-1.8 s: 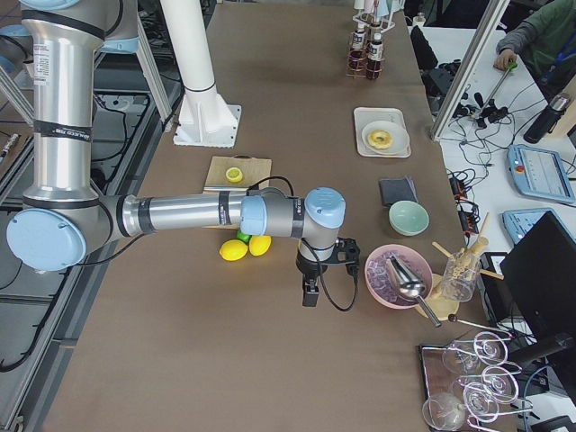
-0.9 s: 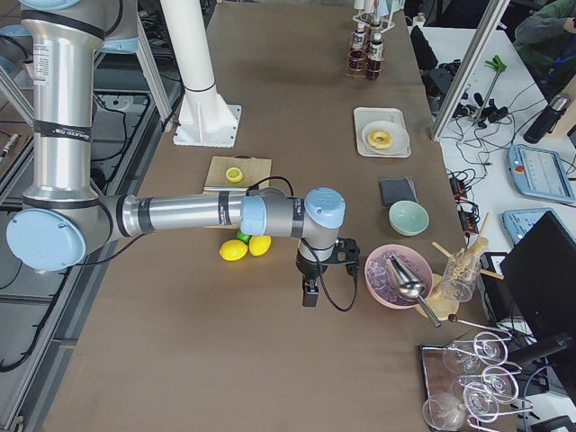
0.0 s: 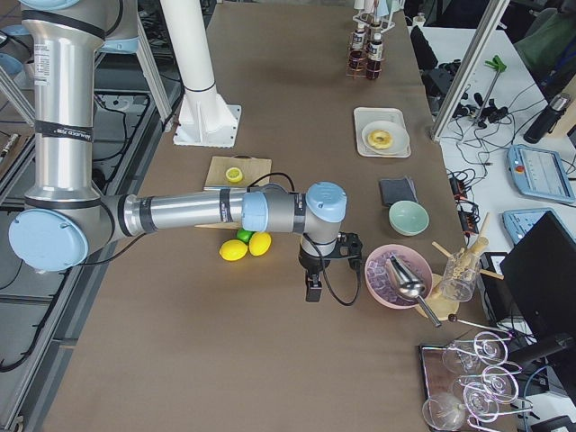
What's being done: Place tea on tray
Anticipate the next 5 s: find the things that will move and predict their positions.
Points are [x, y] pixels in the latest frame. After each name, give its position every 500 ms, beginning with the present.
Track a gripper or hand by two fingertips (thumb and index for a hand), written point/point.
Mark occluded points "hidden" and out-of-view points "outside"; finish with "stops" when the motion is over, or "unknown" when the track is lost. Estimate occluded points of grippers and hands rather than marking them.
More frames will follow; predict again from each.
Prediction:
robot's left gripper: outside outside outside/[337, 5] [349, 13]/[345, 20] [350, 14]/[348, 20] [353, 18]/[352, 26] [354, 26]/[353, 34] [358, 27]/[355, 36] stops
robot's right gripper: [308, 269]/[310, 298] [331, 249]/[340, 277] [349, 215]/[363, 237] [349, 178]/[362, 197] [346, 166]/[358, 185] stops

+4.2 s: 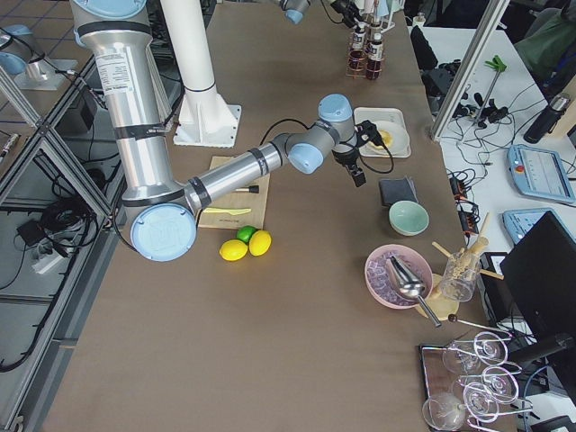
dark tea bottle with white cap: [356, 49] [356, 49] [356, 49] [357, 47] [358, 39] [359, 30] [356, 23] [349, 28] [343, 33] hidden hidden
robot's left gripper: [358, 28]/[356, 36] [359, 29]/[357, 35] [359, 29]/[357, 35] [360, 30]/[359, 34] [362, 23]/[360, 27] [362, 13]/[361, 16] outside outside/[352, 1] [345, 25]/[342, 27] [326, 59]/[322, 61] [315, 80]/[311, 84]
robot's right gripper: [346, 166]/[359, 185] [346, 166]/[359, 185] [346, 166]/[359, 185] [346, 166]/[359, 185] [346, 166]/[359, 185] [345, 166]/[358, 185] [345, 165]/[358, 184] [345, 157]/[359, 175] [342, 144]/[358, 161] [338, 124]/[356, 139] [334, 120]/[351, 133]

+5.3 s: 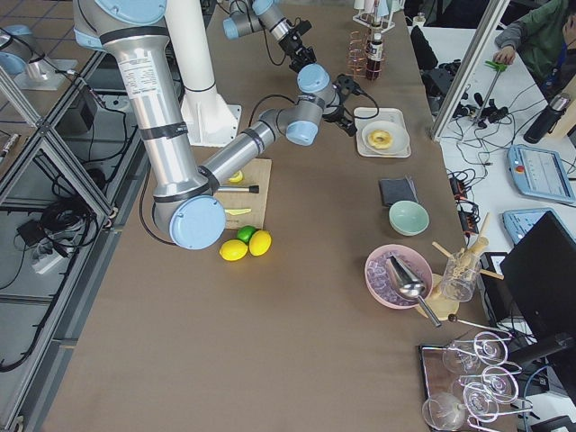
dark tea bottle with white cap: hidden hidden hidden hidden hidden [311, 109] [311, 109] [311, 109] [311, 107] [312, 102] [314, 98]
hand on the left: [511, 61]/[502, 63] [511, 61]/[502, 63] [511, 61]/[502, 63] [511, 61]/[502, 63] [511, 61]/[502, 63] [510, 61]/[501, 63] [509, 60]/[499, 61] [507, 58]/[497, 60] [505, 56]/[495, 59] [502, 53]/[493, 57] [499, 50]/[490, 55]
hand on the right: [571, 18]/[566, 23] [573, 23]/[569, 27] outside outside outside outside outside outside outside outside [560, 29]/[553, 32]
robot's left gripper: [312, 86]/[308, 90] [312, 91]/[308, 95] [311, 91]/[307, 96] [314, 78]/[303, 88] [326, 55]/[316, 63] [332, 39]/[323, 43] [328, 36]/[321, 40] stops
robot's right gripper: [333, 120]/[351, 133] [333, 120]/[351, 133] [333, 120]/[351, 133] [333, 117]/[351, 130] [329, 98]/[346, 111] [313, 78]/[328, 91] [304, 73]/[317, 86] [307, 82]/[319, 94] [307, 82]/[319, 93] [309, 84]/[318, 93] [313, 81]/[318, 85]

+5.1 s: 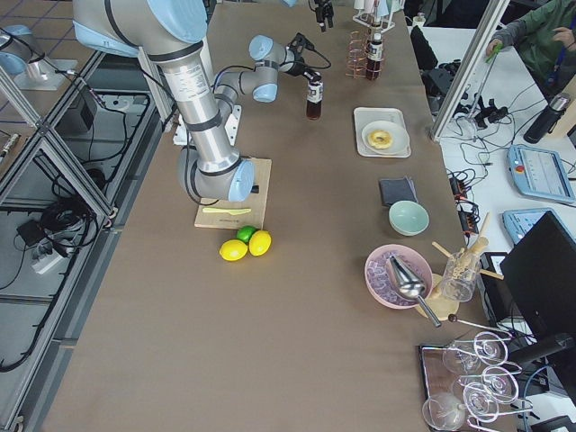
dark tea bottle with white cap: [314, 96] [337, 88] [354, 87] [368, 91] [376, 95] stops
hand on the left: [499, 49]/[490, 55] [499, 49]/[490, 55] [499, 49]/[490, 55] [500, 49]/[490, 56] [501, 51]/[491, 56] [507, 53]/[497, 58] [536, 52]/[530, 58] [545, 52]/[539, 59] stops
hand on the right: [560, 29]/[553, 32] [534, 45]/[528, 50] [524, 51]/[519, 56] [523, 51]/[518, 55] [523, 50]/[517, 55] [522, 50]/[517, 54] outside outside outside outside outside
robot's left gripper: [327, 34]/[321, 38] [327, 31]/[321, 34] [331, 12]/[326, 18] [332, 3]/[328, 9] [332, 2]/[328, 9] [332, 2]/[328, 9] [330, 1]/[326, 8] outside/[322, 2] outside/[314, 1] outside/[311, 1] outside/[310, 0]
robot's right gripper: [316, 75]/[320, 79] [337, 60]/[341, 64] [360, 59]/[364, 63] [378, 68]/[381, 72] [382, 74]/[386, 78] [381, 70]/[388, 78] [381, 74]/[389, 89] [373, 120]/[376, 139] [345, 183]/[352, 206] [311, 271]/[322, 298] [297, 292]/[303, 324]

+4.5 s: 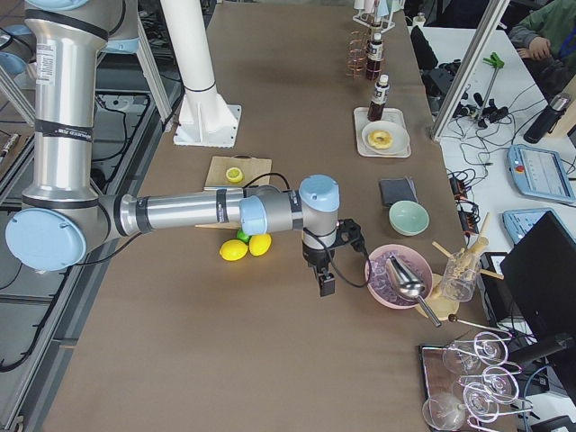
hand on the left: [548, 51]/[543, 58] [548, 51]/[543, 58] [548, 51]/[543, 58] [548, 51]/[543, 58] [548, 51]/[543, 58] [547, 50]/[543, 58] [546, 49]/[544, 58] [548, 43]/[545, 53] [550, 33]/[547, 41] [551, 28]/[547, 35] [549, 34]/[544, 41]
robot's right gripper: [313, 266]/[324, 293] [297, 292]/[303, 324] [296, 289]/[299, 321] [296, 288]/[299, 320] stops

